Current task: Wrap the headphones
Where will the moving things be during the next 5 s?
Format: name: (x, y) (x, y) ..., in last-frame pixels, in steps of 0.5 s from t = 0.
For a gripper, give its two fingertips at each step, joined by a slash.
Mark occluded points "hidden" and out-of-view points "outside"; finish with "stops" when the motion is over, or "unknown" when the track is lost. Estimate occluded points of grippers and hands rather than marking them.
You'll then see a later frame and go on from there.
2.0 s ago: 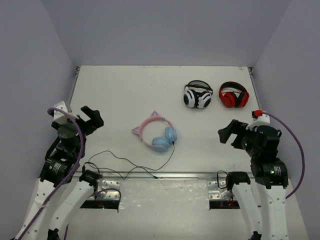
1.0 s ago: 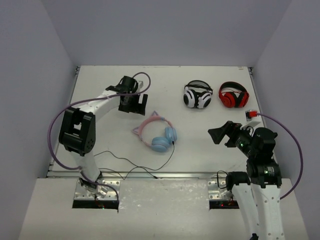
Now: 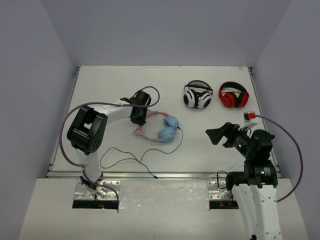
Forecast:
pink and blue cat-ear headphones: (158, 126) (139, 99) (134, 99) (133, 95) (129, 90) (128, 91) (144, 121) (167, 145) (171, 145) (171, 143) (172, 142)
black headphone cable: (141, 155) (143, 141) (147, 138) (149, 136) (152, 133) (160, 131) (189, 133) (185, 139) (185, 141) (184, 141) (177, 141)
robot's left gripper: (140, 124)/(141, 124) (114, 100)/(115, 100) (109, 102)/(110, 102) (108, 98)/(109, 98) (105, 93)/(106, 93) (100, 94)/(100, 94) (123, 115)/(124, 115) (151, 131)/(152, 132) (158, 130)/(158, 131) (155, 128)/(156, 129) (157, 123)/(157, 123)
robot's right gripper: (207, 130)/(221, 130) (182, 139)/(188, 134) (160, 127)/(167, 118) (154, 119)/(156, 117) (153, 121)/(154, 119) (169, 125)/(169, 125) (193, 104)/(193, 104) (185, 108)/(185, 108) (182, 112)/(182, 112) (178, 114)/(178, 114) (163, 115)/(166, 112)

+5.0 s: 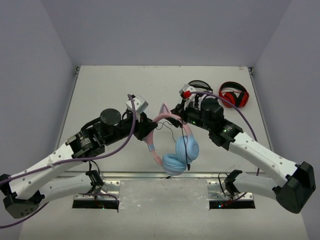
pink and blue cat-ear headphones: (172, 143) (166, 123) (156, 100) (146, 73) (137, 53) (130, 59) (142, 83) (156, 109) (162, 125) (163, 130) (154, 116)
black headphone cable: (178, 142) (175, 133) (167, 118) (159, 107) (151, 98) (146, 102) (155, 105) (165, 111) (170, 116) (170, 118) (161, 108)
robot's left gripper: (156, 123)/(157, 124) (148, 107)/(148, 107) (127, 88)/(128, 88) (110, 75)/(111, 74) (107, 59)/(108, 58) (100, 65)/(101, 64) (116, 87)/(117, 87) (133, 104)/(134, 104) (141, 120)/(142, 120) (141, 123)/(142, 124) (131, 108)/(131, 109)
robot's right gripper: (165, 116)/(167, 113) (148, 111)/(152, 106) (143, 113)/(143, 112) (144, 130)/(144, 130) (141, 147)/(141, 147) (146, 147)/(146, 147) (154, 131)/(154, 131) (169, 98)/(169, 98) (177, 86)/(177, 86) (177, 84)/(177, 84) (171, 99)/(171, 99)

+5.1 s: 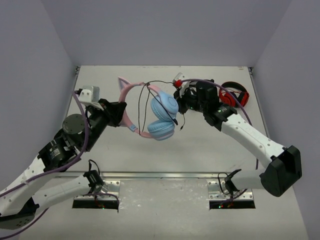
pink and blue cat-ear headphones: (150, 110) (137, 84) (145, 74) (149, 68) (151, 77) (159, 106) (162, 135) (162, 134) (163, 134) (164, 133) (169, 129)
black headphone cable: (157, 104) (143, 86) (149, 78) (152, 74) (153, 82) (159, 108) (164, 135) (164, 132) (165, 130) (166, 129) (170, 125)
robot's left gripper: (124, 102)/(125, 102) (112, 86)/(112, 85) (117, 76)/(117, 75) (121, 74)/(122, 73) (121, 77)/(122, 77) (136, 111)/(137, 111) (143, 128)/(144, 128) (141, 128)/(142, 128) (142, 125)/(143, 125) (143, 124)/(144, 124) (146, 115)/(147, 115)
robot's right gripper: (169, 102)/(169, 102) (158, 119)/(158, 119) (154, 133)/(154, 133) (150, 140)/(150, 140) (150, 137)/(150, 137) (159, 134)/(159, 134) (171, 129)/(171, 128) (175, 113)/(176, 111) (174, 114)/(176, 111) (178, 112)/(183, 106) (186, 111)/(201, 105)

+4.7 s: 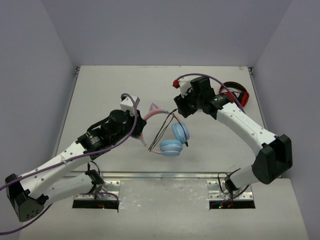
pink and blue cat-ear headphones: (165, 133) (171, 127) (180, 126) (190, 131) (197, 135) (202, 136) stops
black headphone cable: (166, 128) (172, 123) (183, 123) (192, 130) (199, 133) (204, 134) stops
robot's left gripper: (145, 121)/(145, 122) (150, 111)/(151, 111) (167, 110)/(168, 110) (184, 115)/(185, 116) (196, 123)/(196, 123) (200, 120)/(201, 121) (201, 119)/(203, 123) (189, 93)/(198, 100) (124, 97)/(142, 92) (131, 124)/(148, 121) (76, 122)/(95, 111)
robot's right gripper: (179, 111)/(186, 105) (205, 107)/(222, 108) (224, 111)/(244, 114) (218, 130)/(237, 130) (219, 136)/(238, 135) (218, 137)/(237, 135) (217, 137)/(236, 136) (217, 137)/(236, 135) (218, 136)/(237, 135) (221, 138)/(240, 136) (229, 138)/(250, 138)

